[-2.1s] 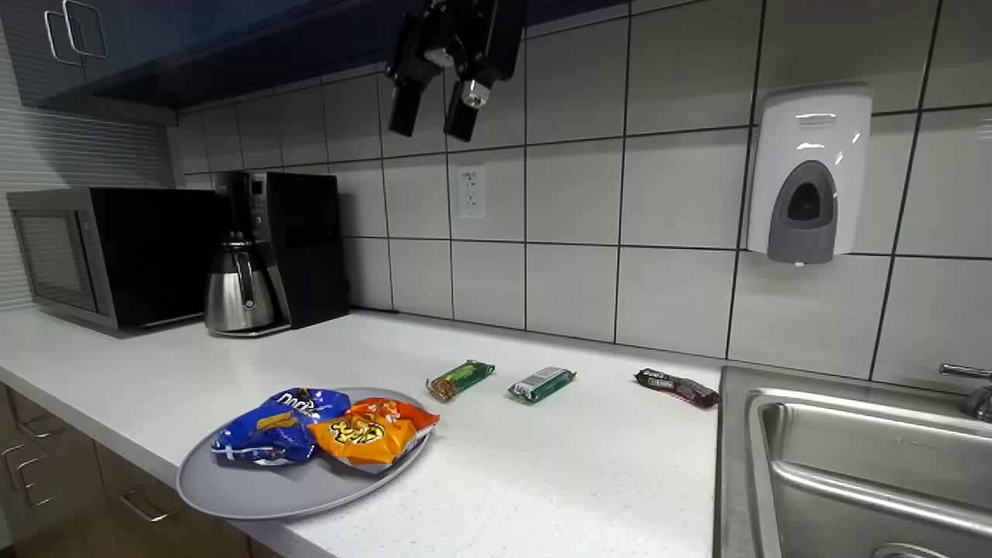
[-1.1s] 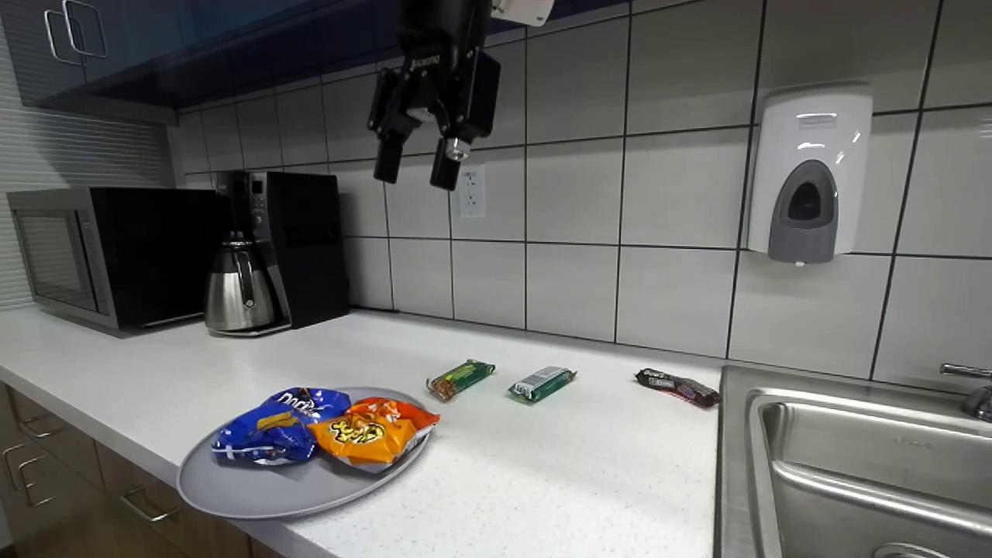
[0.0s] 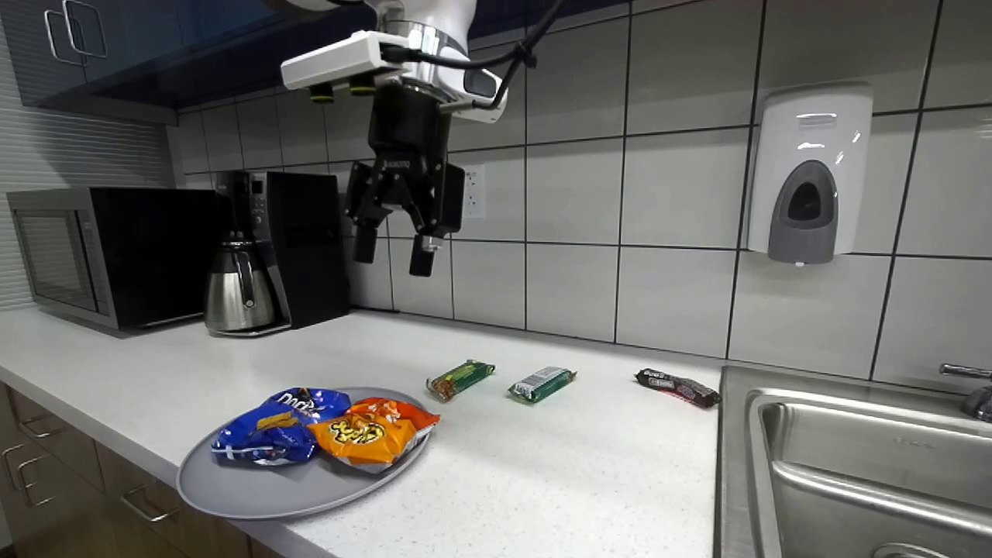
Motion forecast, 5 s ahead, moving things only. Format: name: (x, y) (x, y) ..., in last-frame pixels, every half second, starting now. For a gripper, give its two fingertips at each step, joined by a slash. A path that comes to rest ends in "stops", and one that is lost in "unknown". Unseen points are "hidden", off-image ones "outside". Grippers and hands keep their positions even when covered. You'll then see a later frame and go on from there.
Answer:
gripper: (421, 275)/(364, 263) (421, 302)/(359, 292) (413, 322)/(353, 313) (416, 350)/(357, 339) (425, 369)/(370, 360) (420, 384)/(366, 373) (413, 391)/(358, 380) (404, 406)/(349, 394) (401, 419)/(347, 405) (413, 419)/(359, 405) (422, 411)/(370, 397)

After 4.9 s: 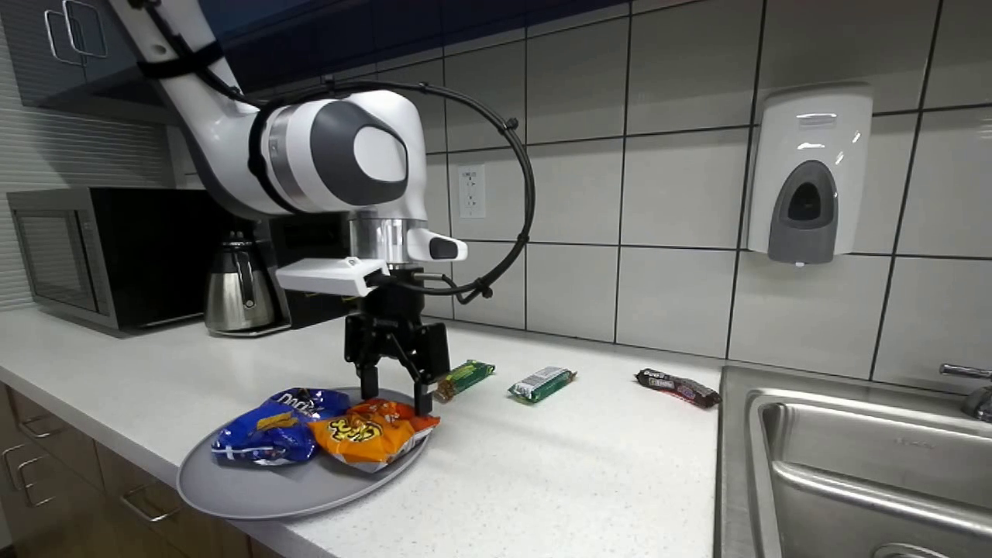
orange Cheetos bag: (374, 432) (374, 432) (374, 432) (374, 432) (374, 433) (375, 435) (374, 434) (377, 428) (389, 405) (415, 391) (455, 402)
gripper: (422, 411)/(369, 398) (422, 411)/(370, 397) (415, 414)/(363, 399) (408, 415)/(356, 399) (404, 419)/(353, 402) (395, 424)/(359, 412) (379, 422)/(373, 420) (378, 415)/(378, 415) (388, 387)/(388, 387) (416, 372)/(416, 372) (457, 382)/(457, 382)

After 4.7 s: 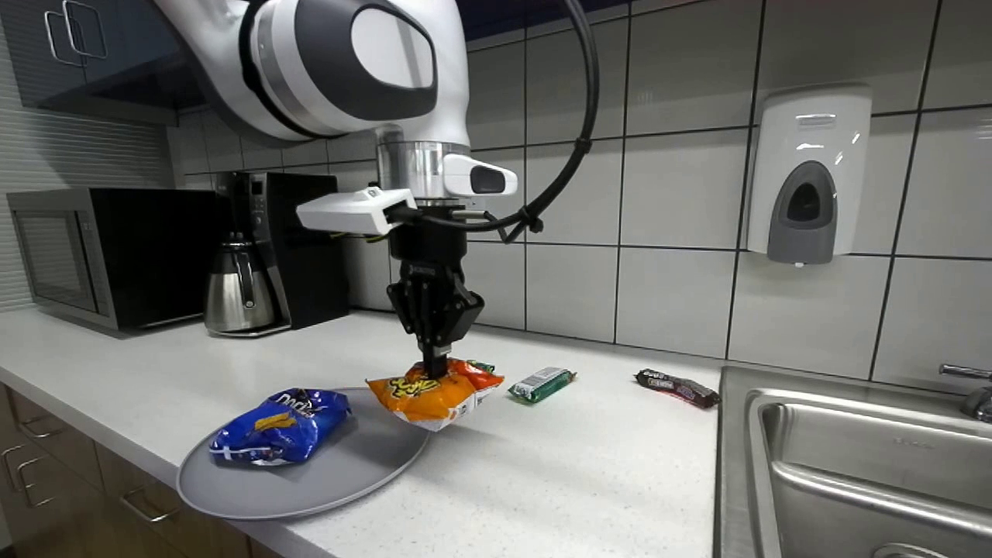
orange Cheetos bag: (434, 392) (473, 411) (509, 434) (536, 454) (556, 477) (568, 511) stops
gripper: (436, 375)/(435, 375) (474, 391)/(474, 391) (510, 414)/(510, 414) (539, 437)/(538, 437) (556, 458)/(555, 457) (566, 487)/(556, 480) (597, 483)/(544, 451) (584, 441)/(516, 403) (512, 411)/(465, 380) (456, 393)/(428, 366) (396, 380)/(386, 354)

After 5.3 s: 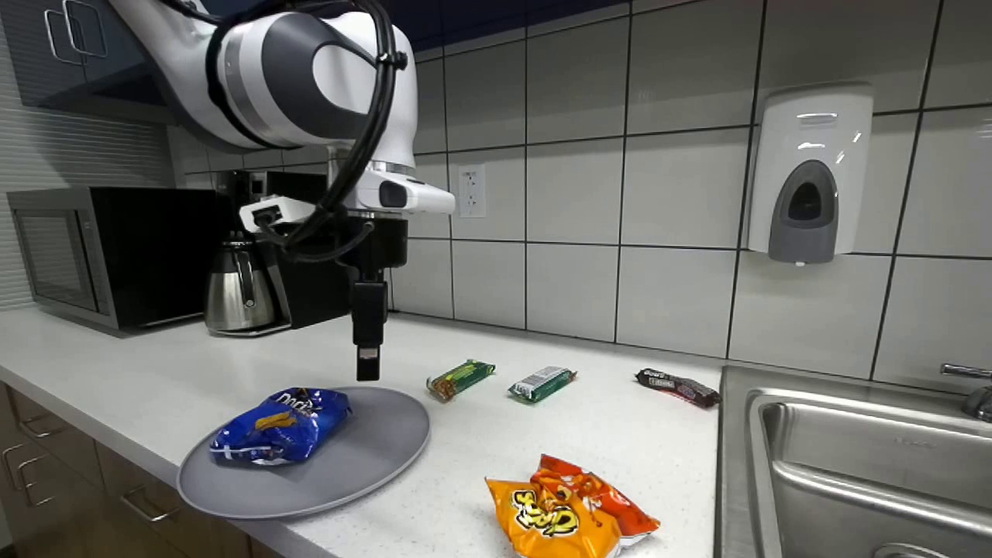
gripper: (371, 377)/(368, 353) (329, 378)/(339, 355) (291, 381)/(317, 357) (289, 384)/(324, 359) (290, 406)/(327, 379) (284, 421)/(323, 393) (274, 419)/(315, 393) (270, 415)/(311, 389) (272, 416)/(307, 392) (286, 412)/(298, 404) (293, 407)/(294, 407)

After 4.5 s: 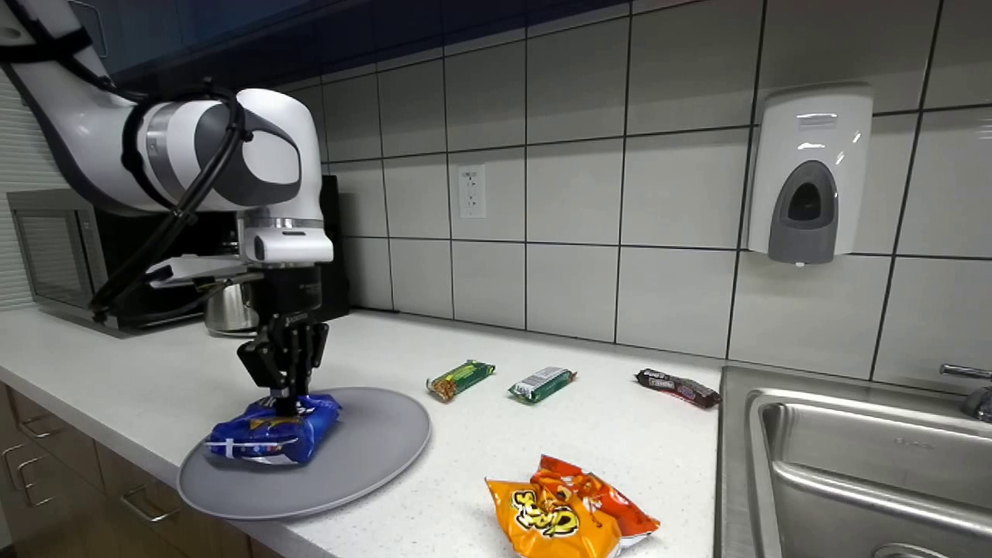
blue Doritos bag: (274, 429) (276, 417) (278, 405) (277, 392) (268, 374) (265, 368) (264, 363) (261, 363) (263, 368) (269, 373) (270, 374)
gripper: (287, 412)/(298, 404) (293, 407)/(294, 407) (297, 397)/(298, 397) (301, 370)/(302, 369) (289, 354)/(289, 353) (282, 345)/(282, 345) (278, 345)/(278, 344) (273, 345)/(273, 345) (271, 351)/(271, 351) (280, 351)/(278, 343) (288, 340)/(282, 322)

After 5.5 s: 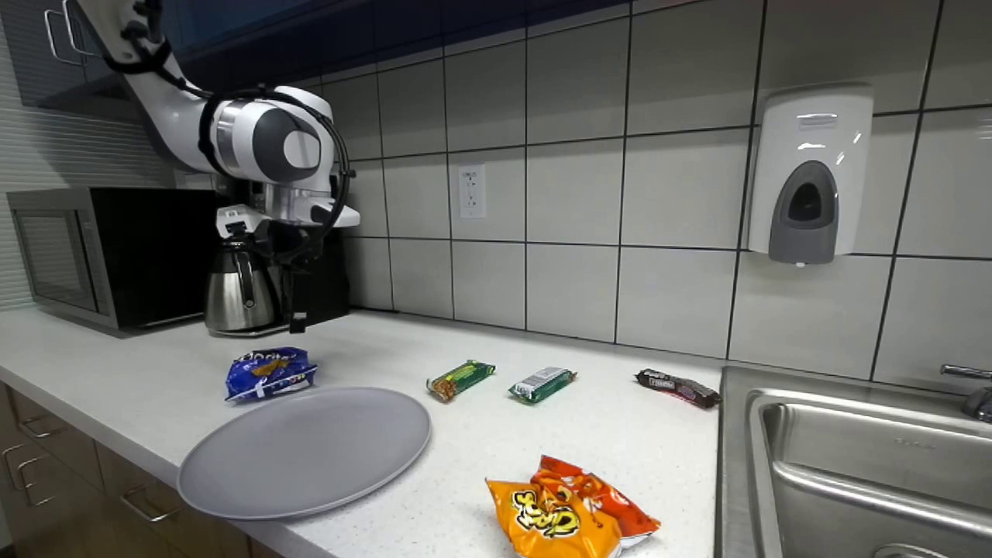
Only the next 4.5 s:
gripper: (299, 330)/(288, 312) (331, 332)/(312, 318) (370, 336)/(343, 325) (395, 339)/(365, 327) (405, 337)/(372, 325) (422, 351)/(386, 338) (420, 350)/(384, 338) (424, 351)/(387, 340) (439, 362)/(401, 351) (467, 368)/(430, 356)

